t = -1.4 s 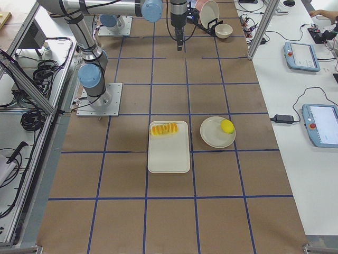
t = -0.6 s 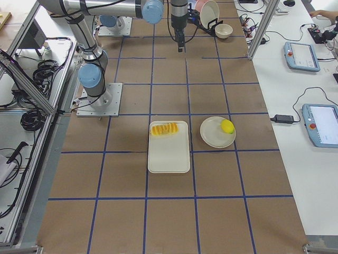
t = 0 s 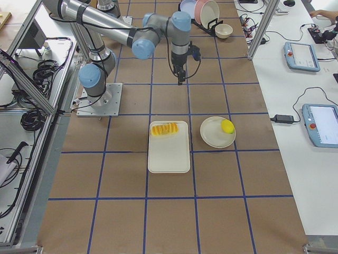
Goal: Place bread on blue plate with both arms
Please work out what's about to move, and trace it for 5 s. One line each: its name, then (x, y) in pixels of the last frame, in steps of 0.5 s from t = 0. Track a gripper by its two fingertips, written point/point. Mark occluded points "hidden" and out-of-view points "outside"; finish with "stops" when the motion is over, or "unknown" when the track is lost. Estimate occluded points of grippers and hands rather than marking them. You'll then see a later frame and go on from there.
yellow striped bread: (164, 129) (164, 129) (164, 129) (164, 129) (164, 129) (164, 129) (164, 126) (164, 116) (165, 97) (169, 78) (174, 63)
left gripper: (180, 85)/(180, 81) (175, 102)/(175, 98) (171, 119)/(171, 115) (167, 134)/(167, 130) (167, 138)/(167, 133) (167, 135)/(167, 132) (166, 131)/(166, 128) (166, 119)/(166, 116) (167, 99)/(167, 96) (170, 80)/(170, 77) (175, 65)/(175, 62)

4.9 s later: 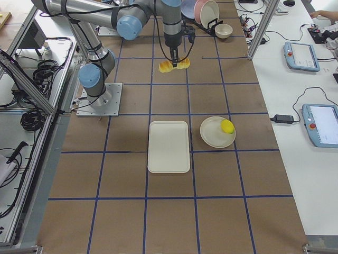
yellow striped bread: (174, 65) (174, 56) (174, 47) (174, 40) (176, 40) (177, 40) (179, 41) (180, 47) (180, 51) stops
blue plate: (189, 8) (189, 8) (189, 8) (189, 8) (187, 9) (185, 10) (183, 16) (181, 37) (178, 53) (176, 57) (174, 61)
left gripper: (175, 67)/(175, 64) (175, 59)/(175, 55) (175, 50)/(175, 47) (176, 42)/(176, 39) (177, 42)/(177, 39) (178, 42)/(178, 39) (180, 43)/(180, 40) (181, 49)/(181, 46) (181, 54)/(181, 50) stops
right gripper: (185, 1)/(187, 2) (185, 1)/(187, 2) (185, 1)/(187, 2) (185, 1)/(187, 2) (183, 1)/(185, 2) (182, 1)/(184, 2) (180, 7)/(182, 7) (178, 27)/(179, 26) (176, 41)/(177, 40) outside outside

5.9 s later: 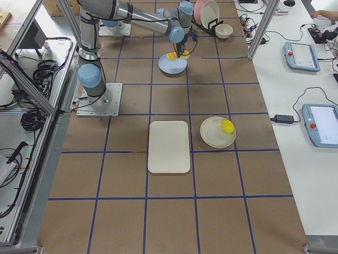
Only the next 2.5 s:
yellow striped bread: (178, 56) (178, 59) (177, 63) (177, 66) stops
left gripper: (179, 57)/(178, 55) (182, 58)/(181, 55) (184, 58)/(184, 55) (186, 58)/(185, 54) (181, 53)/(181, 50) (177, 48)/(177, 45)

